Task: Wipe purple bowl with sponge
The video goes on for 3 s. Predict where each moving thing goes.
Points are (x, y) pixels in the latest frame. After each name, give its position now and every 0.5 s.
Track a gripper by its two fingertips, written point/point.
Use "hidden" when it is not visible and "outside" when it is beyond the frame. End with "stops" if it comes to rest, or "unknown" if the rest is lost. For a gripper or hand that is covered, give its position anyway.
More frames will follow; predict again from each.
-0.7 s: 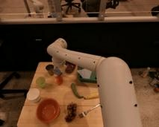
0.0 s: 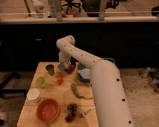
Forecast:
blue sponge: (62, 67) (63, 67) (64, 67) (62, 65) (64, 65) (66, 65) (66, 65)
robot's right gripper: (63, 67)/(63, 66) (64, 65)/(64, 65) (66, 67)/(65, 67) (64, 65)/(63, 64) (64, 65)/(64, 65) (68, 65)/(68, 64) (65, 65)/(65, 64)

